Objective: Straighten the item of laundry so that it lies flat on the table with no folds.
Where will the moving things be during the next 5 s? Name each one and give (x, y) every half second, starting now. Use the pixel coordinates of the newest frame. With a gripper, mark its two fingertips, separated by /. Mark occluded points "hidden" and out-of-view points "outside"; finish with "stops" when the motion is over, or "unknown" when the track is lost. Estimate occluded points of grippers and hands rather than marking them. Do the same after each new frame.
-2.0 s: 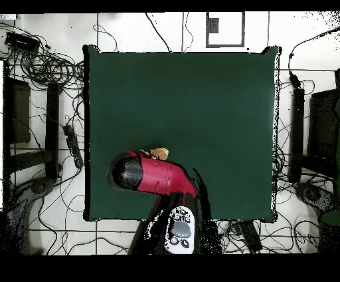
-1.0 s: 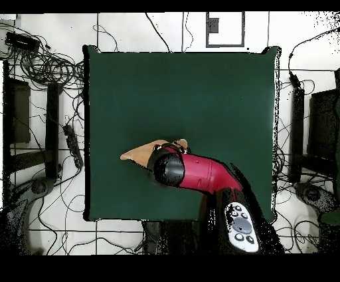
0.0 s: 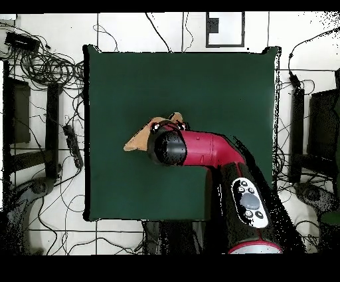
tan towel: (164, 142) (164, 130) (162, 123) (158, 118) (154, 112) (153, 106) (154, 102) (156, 102) (162, 105) (165, 121) (163, 128)
gripper: (170, 125)/(170, 125) (169, 113)/(169, 113) (168, 110)/(169, 110) (158, 103)/(158, 103) (155, 96)/(155, 96) (156, 90)/(156, 90) (157, 84)/(157, 84) (158, 84)/(158, 84) (167, 92)/(167, 92) (165, 114)/(165, 114) (162, 127)/(162, 127)

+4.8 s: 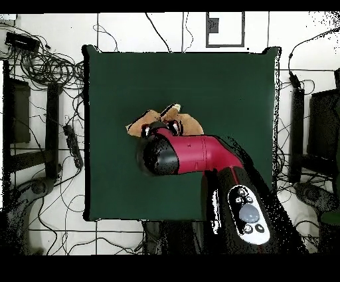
tan towel: (164, 127) (163, 130) (163, 133) (162, 136) stops
gripper: (163, 122)/(163, 122) (160, 131)/(160, 131) (160, 138)/(160, 138) (160, 142)/(161, 142) (154, 147)/(165, 145) (154, 147)/(165, 146) (152, 137)/(164, 137) (152, 121)/(163, 120) (148, 106)/(160, 106) (146, 107)/(157, 106) (148, 112)/(159, 112)

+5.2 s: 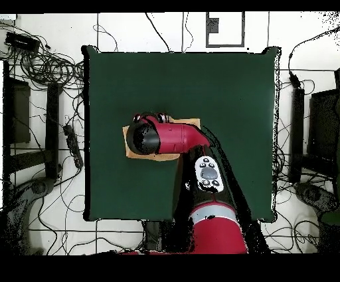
tan towel: (162, 139) (162, 140) (161, 142) (160, 145) stops
gripper: (149, 115)/(160, 115) (148, 133)/(159, 132) (148, 148)/(159, 148) (147, 162)/(159, 161) (147, 169)/(158, 169) (143, 175)/(154, 174) (135, 165)/(146, 164) (138, 140)/(150, 139) (143, 128)/(154, 128) (145, 128)/(156, 129) (149, 128)/(159, 129)

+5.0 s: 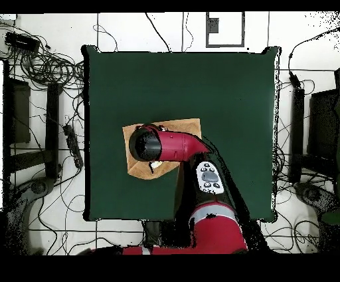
gripper: (149, 128)/(159, 129) (152, 128)/(163, 128) (151, 133)/(162, 133) (150, 145)/(161, 145) (150, 152)/(160, 152) (153, 155)/(163, 155) (158, 158)/(168, 158) (158, 158)/(168, 158) (155, 169)/(165, 169) (150, 179)/(161, 179) (146, 185)/(157, 185)

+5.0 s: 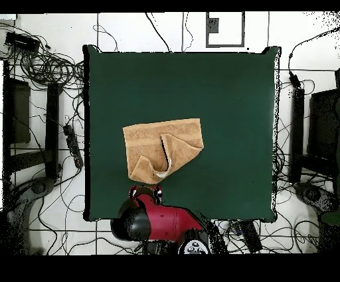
gripper: (147, 185)/(157, 185) (146, 187)/(156, 187) (146, 175)/(156, 176) (148, 153)/(159, 154) (153, 137)/(164, 138) (160, 129)/(171, 130) (160, 127)/(170, 128) (165, 128)/(165, 128) (164, 126)/(164, 126) (156, 127)/(166, 127) (155, 127)/(166, 128)

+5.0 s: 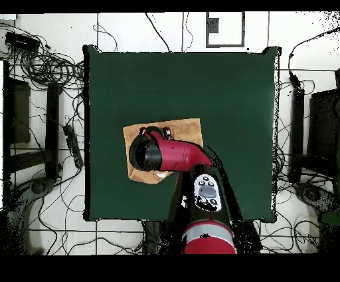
gripper: (155, 128)/(166, 128) (157, 138)/(168, 138) (159, 148)/(170, 148) (162, 149)/(172, 150) (167, 151)/(167, 151) (165, 152)/(165, 152) (163, 162)/(163, 162) (171, 169)/(183, 171) (166, 170)/(178, 172) (155, 171)/(167, 172) (137, 170)/(149, 170)

